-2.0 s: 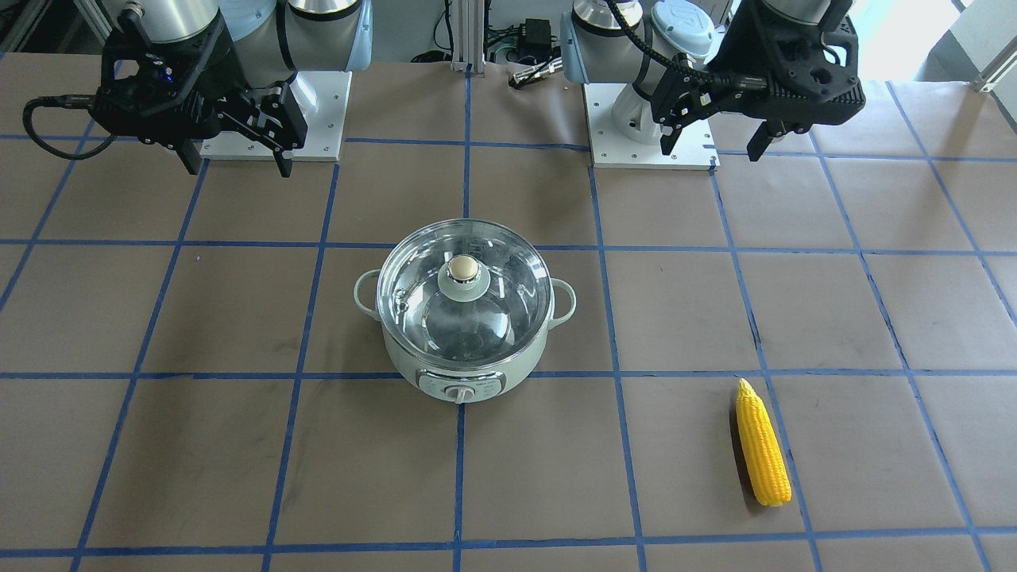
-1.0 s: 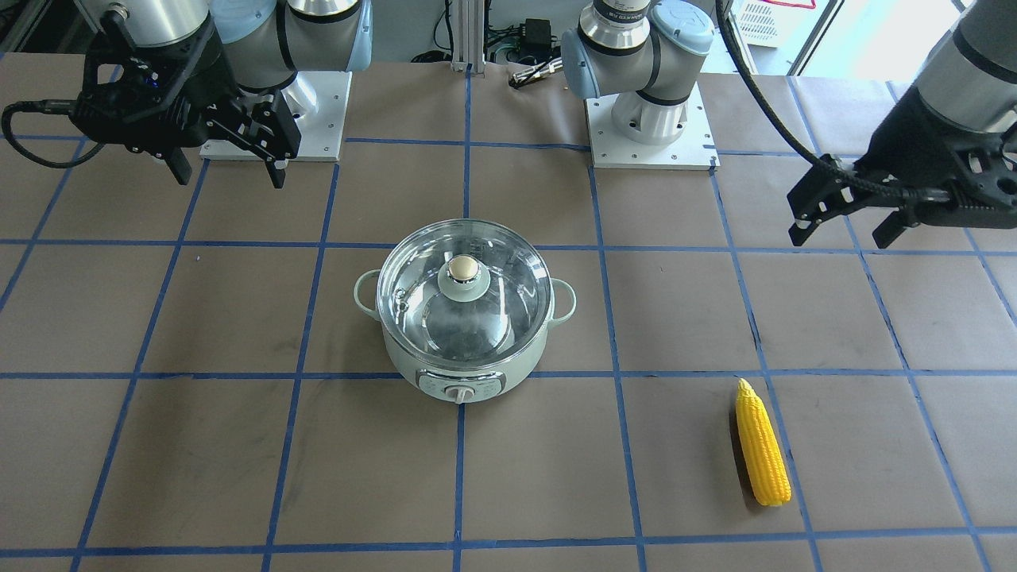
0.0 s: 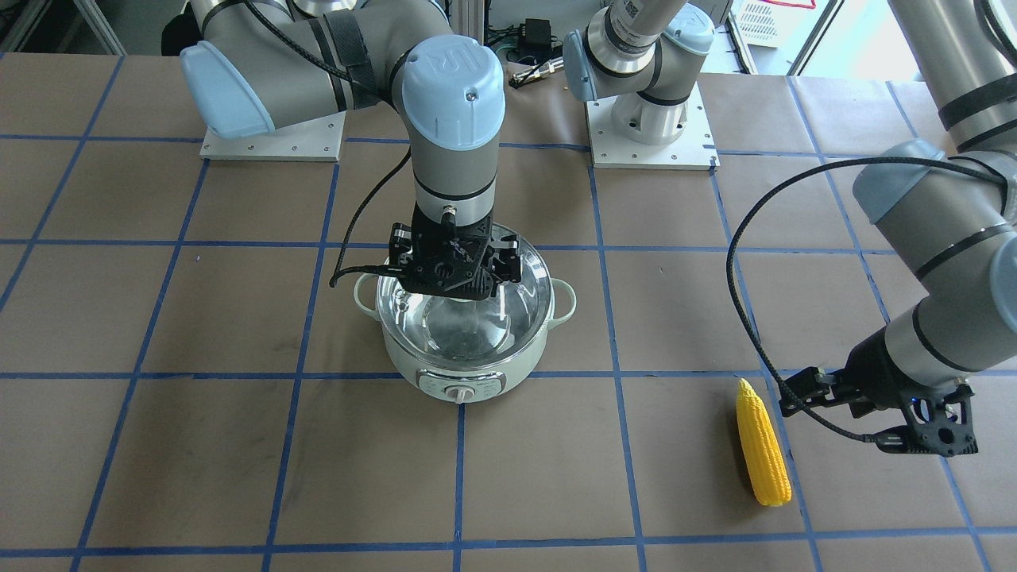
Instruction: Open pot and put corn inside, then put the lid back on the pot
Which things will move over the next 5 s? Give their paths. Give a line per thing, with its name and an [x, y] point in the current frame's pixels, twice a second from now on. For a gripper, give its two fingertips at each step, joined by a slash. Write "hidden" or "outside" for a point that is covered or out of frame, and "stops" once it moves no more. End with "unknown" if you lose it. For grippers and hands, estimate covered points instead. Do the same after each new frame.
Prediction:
glass pot lid: [464, 289] [464, 289] [464, 289] [464, 289] [464, 289] [449, 284] [322, 242] [276, 220] [238, 200] [228, 192] [229, 189]
yellow corn cob: [763, 443] [763, 443] [763, 443] [765, 441] [753, 408] [736, 376] [682, 348] [604, 325] [523, 303] [483, 296] [465, 297]
robot's left gripper: [848, 413]/[783, 412] [814, 435]/[757, 437] [790, 440]/[738, 445] [777, 440]/[741, 445] [754, 406]/[728, 410] [736, 366]/[715, 369] [693, 345]/[670, 348] [592, 312]/[567, 314] [524, 290]/[499, 290] [491, 282]/[467, 283] [475, 286]/[453, 286]
robot's right gripper: [491, 297]/[423, 288] [495, 302]/[429, 293] [487, 292]/[428, 283] [485, 290]/[438, 283] [479, 289]/[445, 284] [465, 271]/[429, 266] [340, 227]/[297, 220] [236, 197]/[190, 191] [235, 181]/[190, 175] [238, 175]/[194, 169] [239, 173]/[194, 167]

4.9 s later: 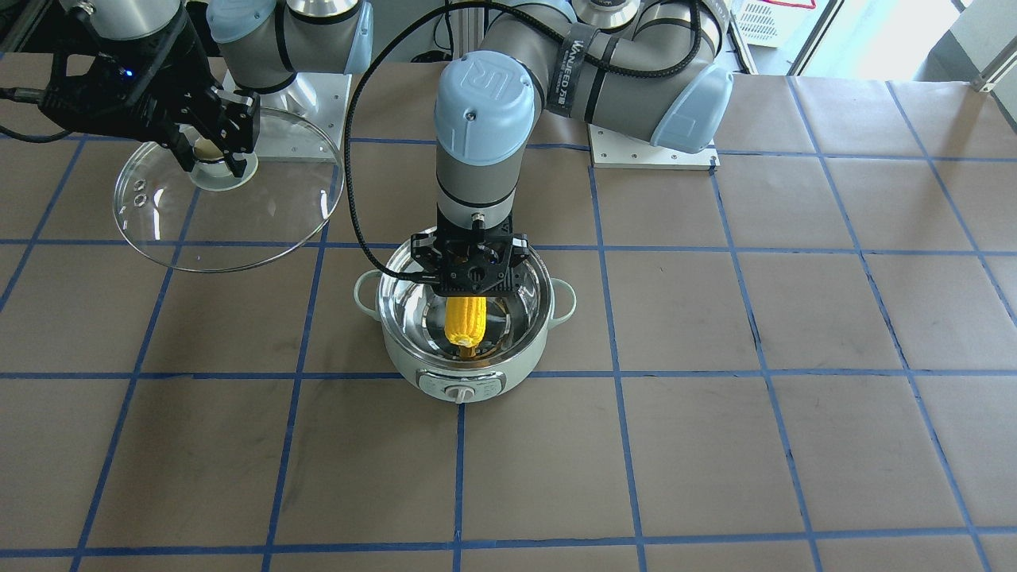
glass pot lid: [229, 189] [230, 189] [231, 189] [290, 217] [393, 266] [424, 279] [442, 285] [458, 291] stops
yellow corn cob: [466, 296] [464, 303] [463, 311] stops
robot's left gripper: [476, 285]/[454, 285] [477, 286]/[452, 287] [501, 274]/[436, 275] [591, 269]/[521, 273] [745, 288]/[669, 296] [799, 248]/[718, 258] [809, 241]/[727, 252] [812, 234]/[729, 245] stops
robot's right gripper: [239, 173]/[194, 168] [240, 173]/[196, 168] [241, 173]/[197, 168] [248, 176]/[203, 171] [395, 247]/[355, 242] [461, 282]/[425, 276] [466, 288]/[431, 283] [472, 285]/[437, 280] stops

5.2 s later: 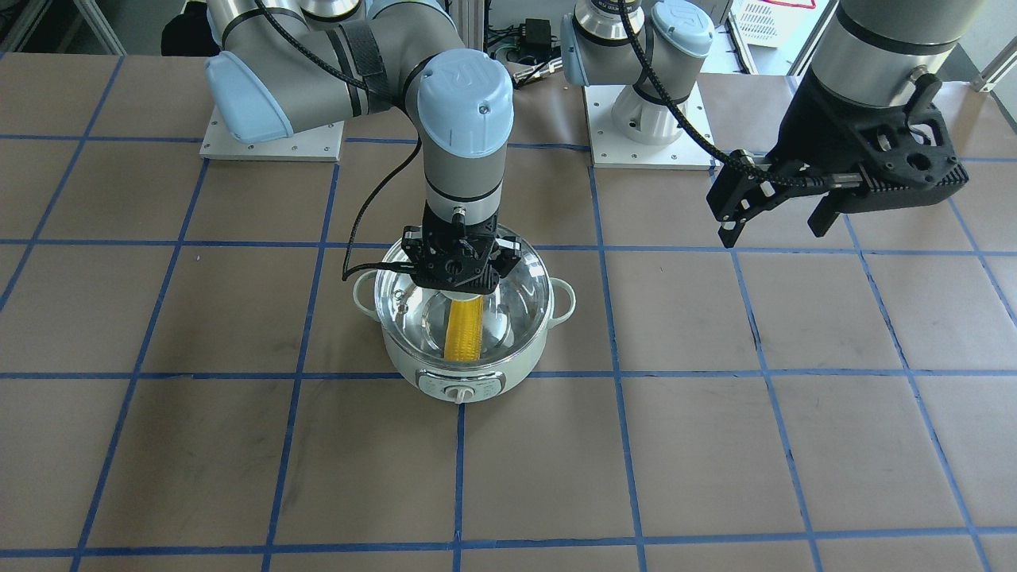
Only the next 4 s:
robot's right gripper: [476, 290]/[442, 286] [477, 292]/[443, 288] [479, 294]/[443, 290] [494, 292]/[428, 286] [463, 226]/[390, 219] [402, 184]/[322, 176] [261, 163]/[174, 156] stops

